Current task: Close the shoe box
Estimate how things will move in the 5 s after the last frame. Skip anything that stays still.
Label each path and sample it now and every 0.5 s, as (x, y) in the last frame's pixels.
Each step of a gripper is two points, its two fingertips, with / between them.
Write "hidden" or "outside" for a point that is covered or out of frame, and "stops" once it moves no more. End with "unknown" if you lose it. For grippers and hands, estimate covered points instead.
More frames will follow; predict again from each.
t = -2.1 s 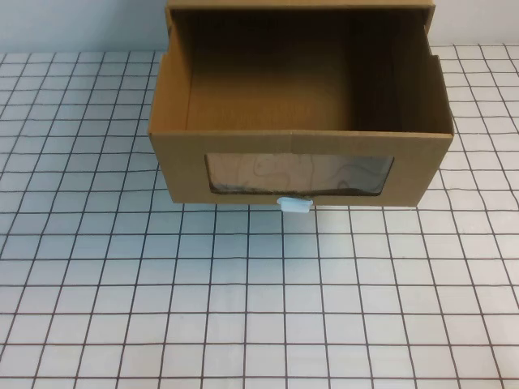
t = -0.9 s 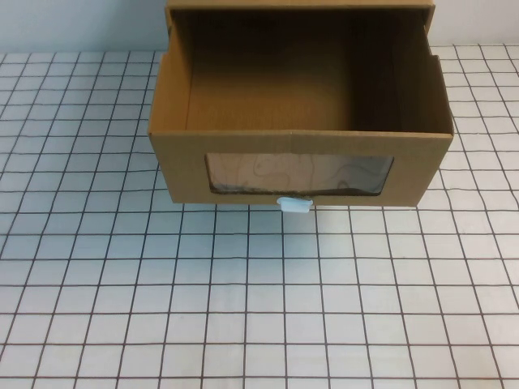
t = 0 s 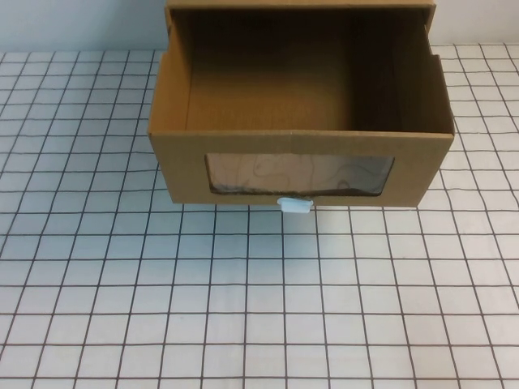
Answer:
brown cardboard shoe box drawer with window: (300, 109) (300, 109) (300, 109) (300, 109) (300, 109) (300, 109) (302, 115) (302, 105) (303, 99) (304, 93) (306, 87)
robot's right gripper: outside outside outside (452, 222)/(452, 222) (364, 210)/(364, 210) (304, 200)/(304, 200) (271, 174)/(271, 174) (264, 145)/(264, 145) (264, 123)/(264, 123) (279, 117)/(279, 117) (272, 151)/(272, 151)

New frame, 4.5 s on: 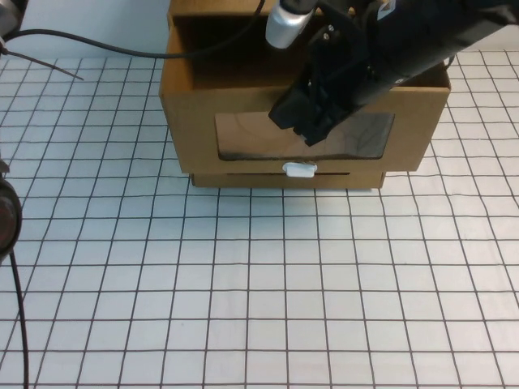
brown cardboard shoe box drawer with window: (304, 93) (306, 87) (309, 82) (309, 77) (308, 72) (307, 68) (307, 68) (307, 61) (306, 60) (305, 56) (304, 53)
robot's right gripper: (279, 117)/(279, 117) (272, 151)/(272, 151) (288, 115)/(288, 115) (306, 84)/(306, 84) (300, 78)/(300, 78) (300, 71)/(300, 71) (309, 71)/(309, 71) (224, 98)/(224, 98) (190, 69)/(190, 69) (196, 77)/(196, 77) (194, 38)/(194, 38)

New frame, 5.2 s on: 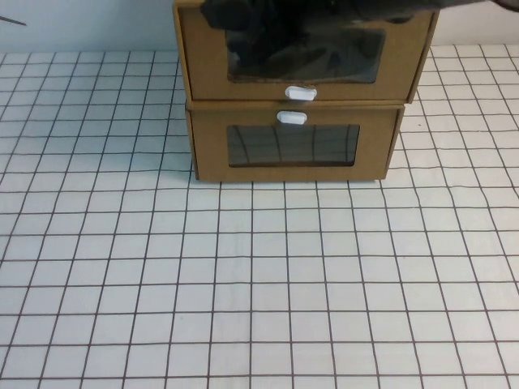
robot's left gripper: outside outside outside outside (10, 290)/(10, 290) (13, 295)/(13, 295) stops
robot's right gripper: (218, 14)/(218, 14) (469, 45)/(469, 45) outside outside outside outside outside outside outside stops

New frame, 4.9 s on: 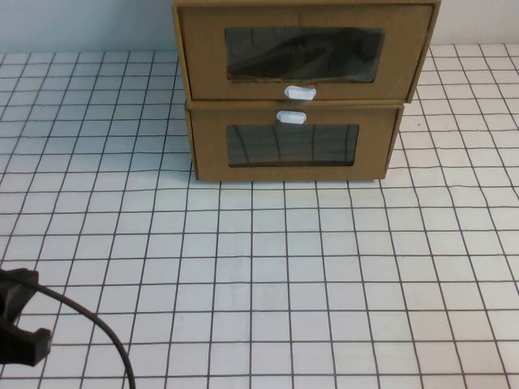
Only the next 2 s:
robot's left gripper: (14, 296)/(14, 296) outside outside outside outside

